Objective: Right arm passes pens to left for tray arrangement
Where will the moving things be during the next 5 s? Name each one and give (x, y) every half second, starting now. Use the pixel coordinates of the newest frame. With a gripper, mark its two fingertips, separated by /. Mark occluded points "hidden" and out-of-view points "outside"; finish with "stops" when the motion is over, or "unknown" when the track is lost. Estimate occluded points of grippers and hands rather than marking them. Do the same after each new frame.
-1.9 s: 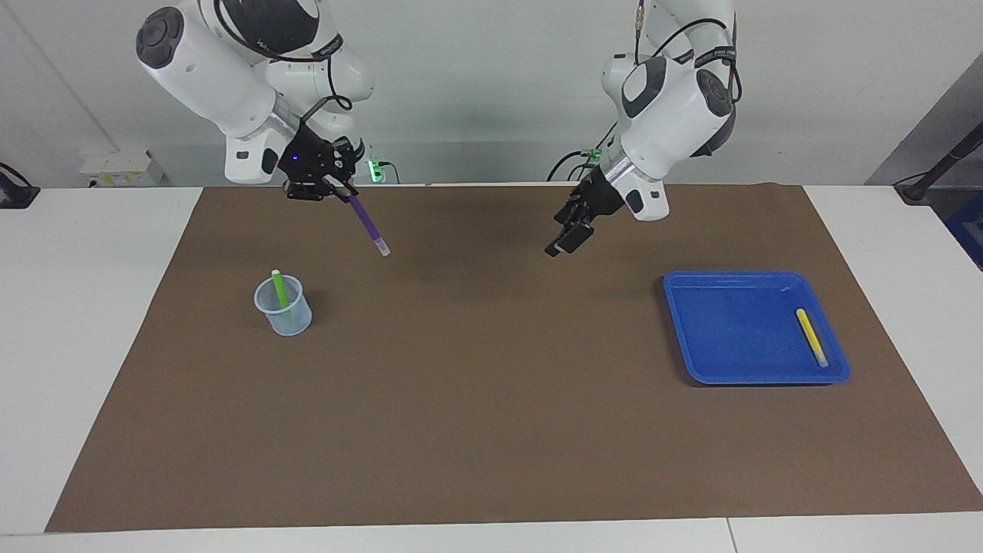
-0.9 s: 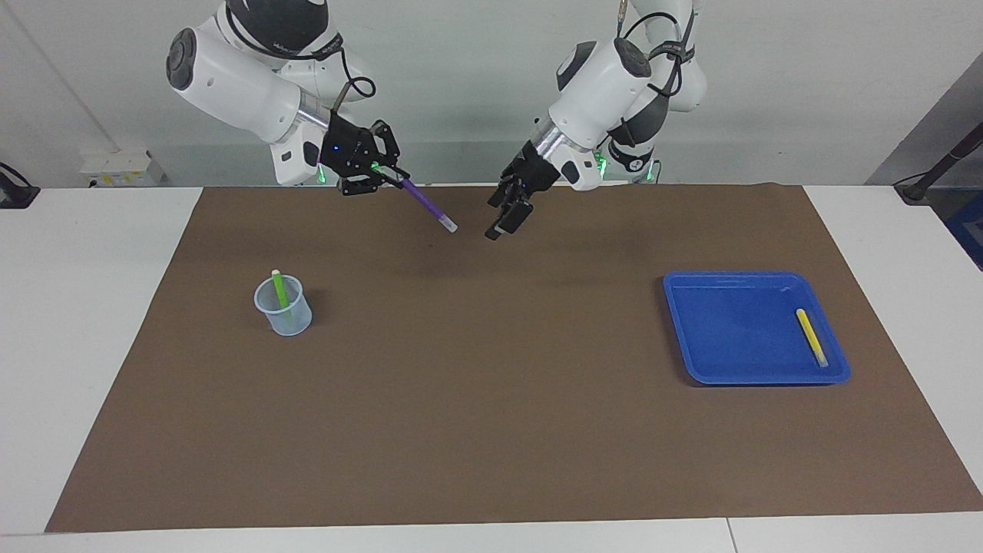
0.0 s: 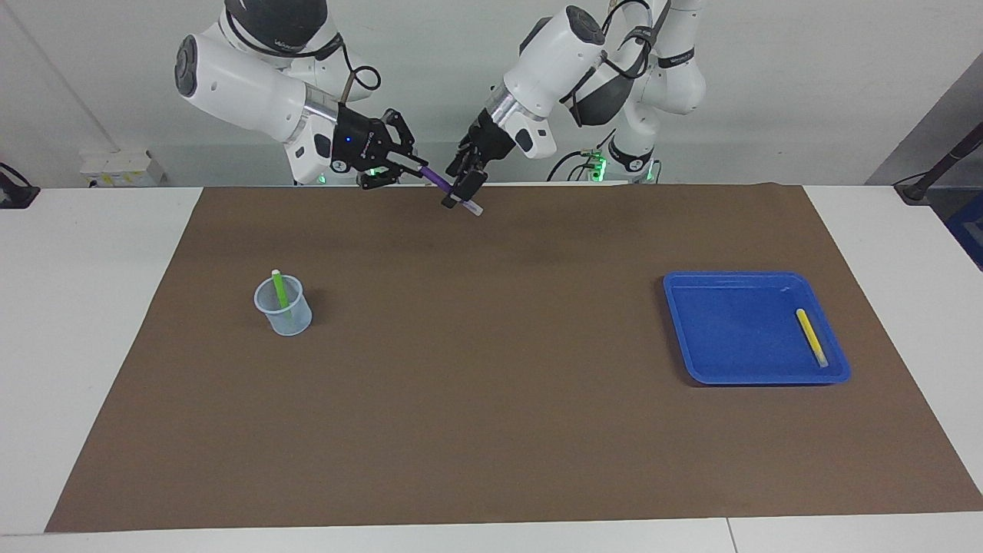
purple pen: (452, 190) (452, 190) (452, 190) (451, 189) (450, 188) (450, 187) (451, 188) (469, 200) (518, 224) (592, 246) (659, 255)
robot's left gripper: (446, 204)/(449, 175) (442, 202)/(443, 175) (438, 202)/(438, 181) (438, 200)/(438, 183) (437, 194)/(437, 189) (437, 195)/(438, 189) (438, 195)/(438, 190) (449, 204)/(450, 198) (507, 234)/(507, 228) (583, 254)/(585, 248) (651, 260)/(654, 255)
robot's right gripper: (421, 173)/(426, 164) (421, 173)/(426, 164) (421, 173)/(426, 164) (421, 173)/(426, 164) (421, 174)/(425, 165) (421, 174)/(426, 165) (420, 178)/(428, 162) (412, 188)/(435, 143) (379, 207)/(409, 167) (331, 224)/(370, 193) (294, 243)/(338, 219)

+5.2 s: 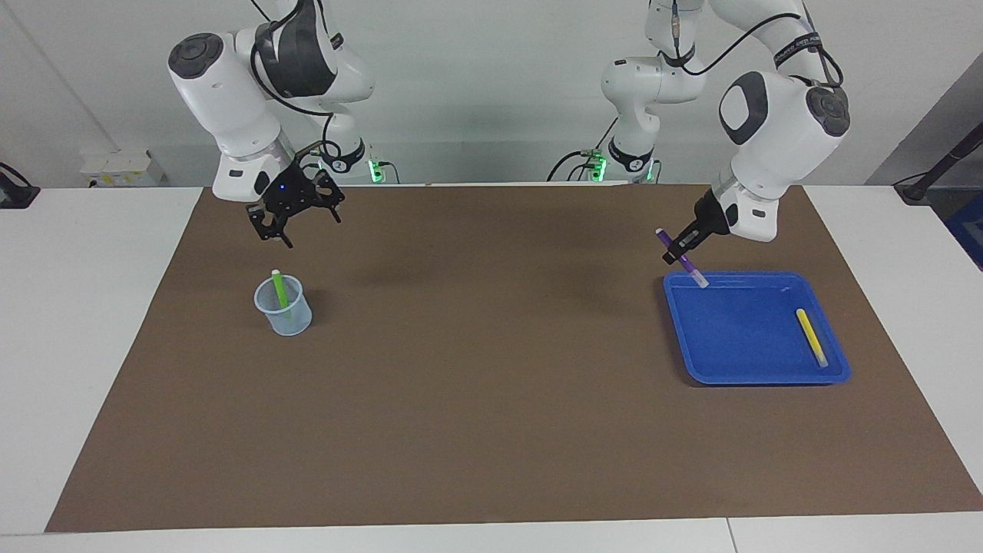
purple pen: (682, 258) (736, 270) (762, 293) (769, 323) (775, 333) stops
green pen: (283, 300) (283, 300) (283, 300) (283, 300) (283, 300) (283, 300) (283, 300) (283, 300) (285, 299) (284, 294) (278, 277)
robot's left gripper: (669, 261)/(674, 257) (725, 268)/(732, 266) (753, 287)/(760, 286) (759, 322)/(767, 321) (769, 331)/(776, 330) (759, 331)/(789, 328) (757, 322)/(793, 314) (726, 306)/(754, 291) (671, 290)/(694, 268) (611, 270)/(631, 244) (574, 249)/(588, 219)
robot's right gripper: (292, 244)/(336, 221) (268, 249)/(314, 230) (259, 258)/(305, 242) (254, 270)/(299, 254) (255, 281)/(300, 265) (254, 281)/(294, 267) (258, 281)/(292, 270) (267, 280)/(284, 274) (272, 279)/(280, 276) (271, 273)/(280, 269) (263, 256)/(271, 253)

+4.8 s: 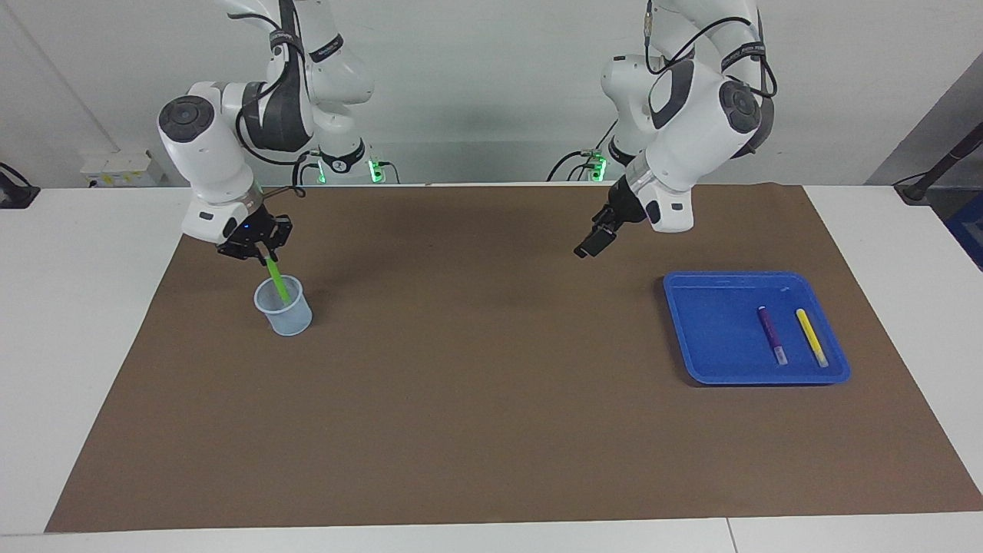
green pen: (280, 284) (274, 261) (277, 242) (305, 233) (349, 224) (389, 208) (416, 194) (430, 184) (436, 178) stops
robot's left gripper: (580, 254)/(596, 225) (547, 240)/(561, 210) (512, 230)/(527, 200) (512, 232)/(525, 202) (516, 236)/(526, 205) (516, 240)/(523, 207) (477, 223)/(483, 194) (446, 205)/(451, 177) (431, 193)/(435, 165) stops
robot's right gripper: (265, 263)/(274, 260) (258, 239)/(267, 236) (255, 212)/(264, 209) (286, 208)/(295, 204) (328, 202)/(335, 197) (371, 188)/(377, 181) (392, 178)/(397, 170) (403, 170)/(407, 162) (408, 165)/(412, 157) stops

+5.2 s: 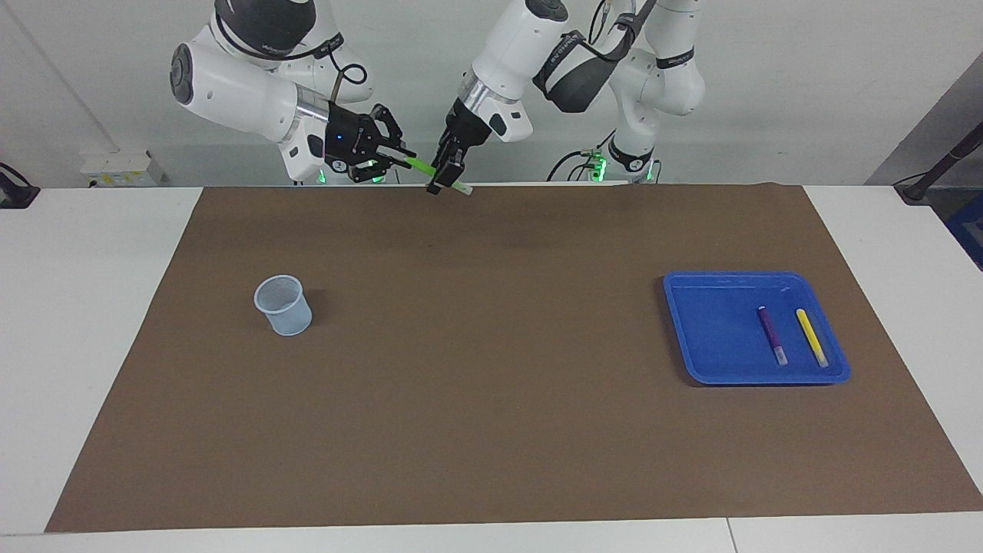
green pen: (439, 177) (439, 175) (439, 172) (440, 172) (443, 175) (478, 195) (554, 225) (630, 242) (692, 255) (738, 271) (744, 305)
robot's left gripper: (431, 191)/(432, 172) (430, 188)/(431, 178) (431, 183)/(432, 177) (431, 184)/(432, 177) (433, 186)/(434, 180) (470, 206)/(471, 199) (553, 240)/(555, 234) (622, 252)/(626, 246) (686, 260)/(692, 257) (734, 275)/(742, 273) (735, 311)/(743, 310)
robot's right gripper: (410, 164)/(414, 155) (410, 164)/(414, 155) (411, 163)/(415, 154) (411, 163)/(415, 155) (402, 179)/(417, 144) (381, 192)/(407, 149) (336, 196)/(376, 163) (293, 197)/(341, 171) (253, 198)/(307, 181) (233, 200)/(289, 189) (226, 209)/(282, 206)

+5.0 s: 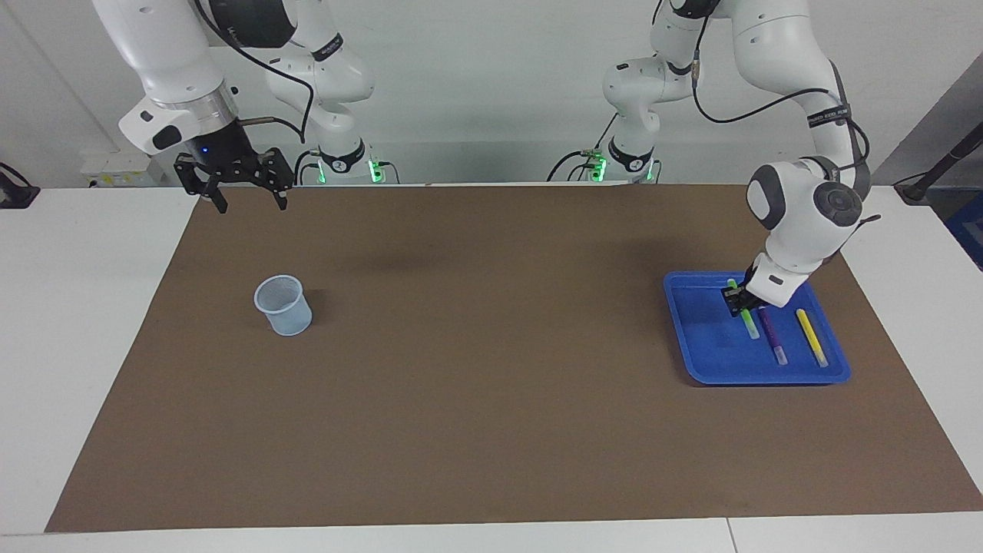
green pen: (743, 309) (744, 321) (743, 331) stops
robot's left gripper: (734, 315)/(742, 314) (735, 331)/(743, 330) (735, 334)/(743, 333) (729, 335)/(746, 332) (721, 329)/(758, 322) (725, 299)/(762, 291) (715, 256)/(752, 246) (701, 214)/(739, 205) (657, 205)/(692, 190) (651, 243)/(681, 225) (640, 250)/(665, 226)
robot's right gripper: (226, 209)/(282, 206) (225, 216)/(279, 216) (223, 221)/(276, 221) (221, 221)/(275, 222) (220, 221)/(274, 221) (219, 221)/(273, 221) (219, 221)/(273, 221) (218, 220)/(272, 221) (209, 217)/(265, 217) stops

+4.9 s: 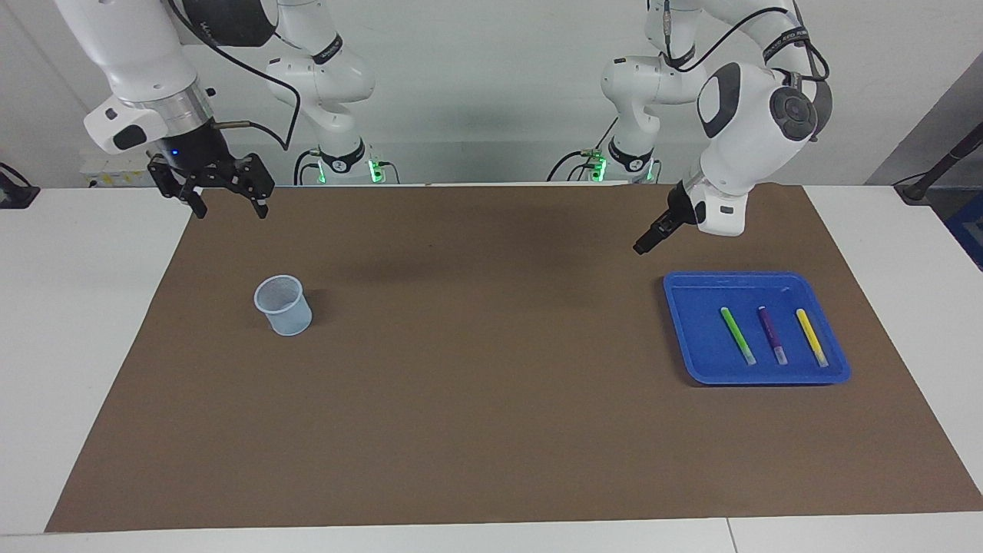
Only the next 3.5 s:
robot's left gripper: (639, 250)/(664, 226) (674, 212)/(707, 194) (736, 183)/(779, 170) (745, 194)/(789, 182) (741, 204)/(784, 193) (744, 191)/(789, 182) stops

